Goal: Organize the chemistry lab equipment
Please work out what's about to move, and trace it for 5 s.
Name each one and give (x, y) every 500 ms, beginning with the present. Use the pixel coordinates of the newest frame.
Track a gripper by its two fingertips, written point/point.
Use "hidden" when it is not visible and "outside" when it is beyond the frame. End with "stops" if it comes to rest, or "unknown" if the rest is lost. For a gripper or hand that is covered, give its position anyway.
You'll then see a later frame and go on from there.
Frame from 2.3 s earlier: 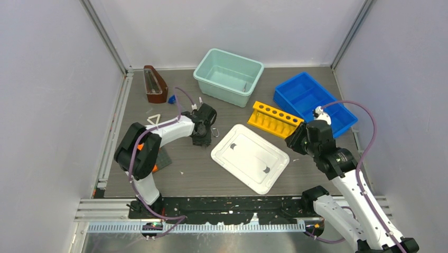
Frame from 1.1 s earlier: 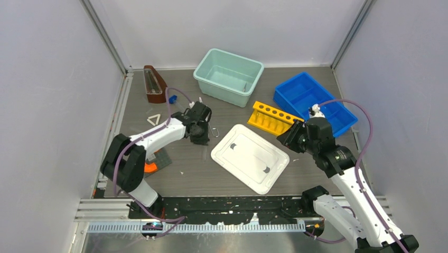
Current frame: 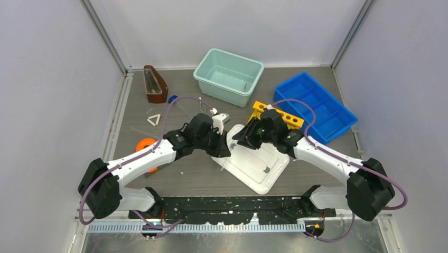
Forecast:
thin clear pipette: (227, 160) (228, 161) (228, 162) (228, 162) (229, 162) (229, 161) (258, 139) (290, 115) (316, 95) (311, 99) (307, 103)
robot's left gripper: (229, 153)/(230, 154) (230, 155)/(231, 156) (232, 156)/(233, 156) (233, 155)/(234, 156) (233, 155)/(234, 155) (228, 153)/(236, 157) (214, 135)/(230, 149) (196, 137)/(213, 151) (193, 137)/(210, 151) (192, 136)/(210, 150) (186, 132)/(205, 145)
robot's right gripper: (234, 138)/(238, 142) (233, 142)/(237, 146) (233, 145)/(237, 148) (233, 147)/(236, 150) (234, 149)/(235, 150) (237, 146)/(238, 147) (257, 113)/(258, 114) (319, 88)/(321, 90) (322, 88)/(323, 89) (316, 93)/(317, 94) (315, 94)/(318, 98)

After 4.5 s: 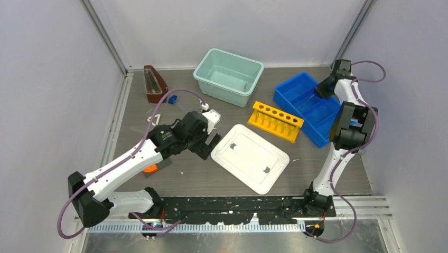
robot's left gripper: (192, 136)/(209, 150) (184, 131)/(204, 144) (173, 128)/(194, 137) (155, 131)/(171, 127) (140, 113)/(155, 106) (140, 110)/(151, 105) (146, 110)/(155, 106) (146, 109)/(155, 106) (148, 110)/(153, 108) (147, 111)/(150, 110) (148, 112)/(148, 111)
robot's right gripper: (315, 94)/(316, 95) (315, 94)/(319, 99) (307, 89)/(312, 94) (288, 109)/(293, 113) (287, 113)/(291, 115) stops

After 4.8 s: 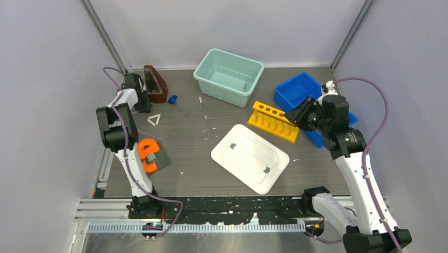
small clear glass tube: (149, 110) (148, 108) (154, 105) (168, 104) (193, 120) (216, 142) (224, 145) (225, 144) (225, 144) (226, 143) (234, 124)
robot's left gripper: (147, 112)/(149, 111) (147, 112)/(148, 111) (149, 108)/(150, 107) (167, 102)/(168, 102) (194, 114)/(195, 114) (221, 142)/(221, 143) (222, 147)/(223, 148) (223, 148)/(224, 149) (223, 148)/(223, 149) (221, 146)/(223, 149) (215, 139)/(225, 154)
robot's right gripper: (286, 114)/(290, 117) (286, 114)/(290, 117) (284, 114)/(288, 117) (282, 116)/(286, 118) (272, 118)/(275, 121) (244, 123)/(249, 129) (220, 133)/(226, 139) (216, 133)/(220, 137) (215, 137)/(216, 138) (215, 134)/(216, 135) (232, 117)/(232, 118)

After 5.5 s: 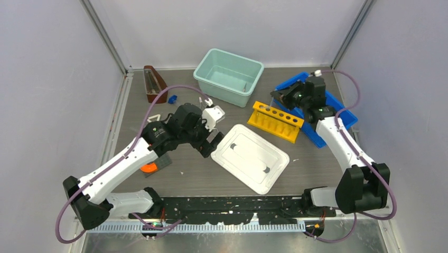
small clear glass tube: (272, 101) (306, 99) (309, 99) (310, 99) (310, 100) hidden hidden hidden hidden hidden hidden
robot's left gripper: (201, 131)/(216, 148) (196, 135)/(211, 152) (195, 135)/(210, 151) (191, 132)/(208, 148) (183, 130)/(201, 145) (176, 129)/(197, 136) (178, 122)/(196, 123) (177, 113)/(189, 109) (175, 113)/(185, 109) (178, 111)/(186, 107) (182, 112)/(186, 110)
robot's right gripper: (273, 94)/(274, 95) (315, 91)/(315, 92) (317, 94)/(318, 95) (315, 96)/(317, 99) (318, 90)/(322, 96) (291, 99)/(297, 103) (278, 112)/(284, 115) (280, 114)/(286, 117) (279, 115)/(285, 118) stops

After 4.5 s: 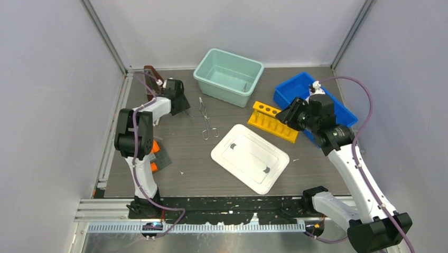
clear cylinder with blue base: (181, 108) (182, 108) (183, 105) (194, 109) (212, 125) (225, 136) (230, 134) (234, 134) (235, 133) stops
robot's left gripper: (179, 111)/(186, 107) (182, 112)/(185, 110) (182, 108)/(185, 107) (189, 111)/(193, 110) (217, 132)/(220, 133) (223, 141)/(226, 143) (231, 137)/(234, 139) (235, 135)/(238, 137) stops
robot's right gripper: (277, 116)/(283, 118) (276, 116)/(282, 119) (275, 116)/(281, 119) (268, 114)/(274, 117) (249, 106)/(258, 108) (242, 106)/(250, 110) (238, 110)/(251, 119) (242, 117)/(254, 125) (245, 114)/(256, 123) (243, 114)/(251, 121) (244, 111)/(250, 119)

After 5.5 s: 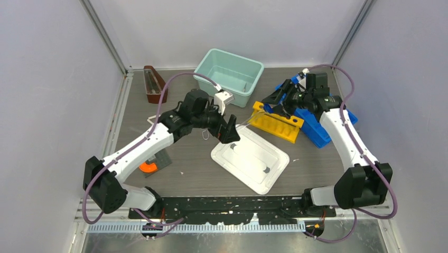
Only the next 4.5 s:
clear cylinder with blue base: (252, 118) (277, 107) (273, 106) (268, 105) stops
robot's left gripper: (227, 126)/(240, 138) (205, 127)/(221, 140) (182, 126)/(202, 138) stops
robot's right gripper: (263, 102)/(269, 110) (282, 92)/(293, 98) (267, 95)/(280, 96) (263, 94)/(276, 94) (261, 92)/(274, 92) (260, 96)/(273, 96) (261, 93)/(274, 93) (261, 98)/(274, 98) (260, 97)/(273, 97) (262, 93)/(275, 93)

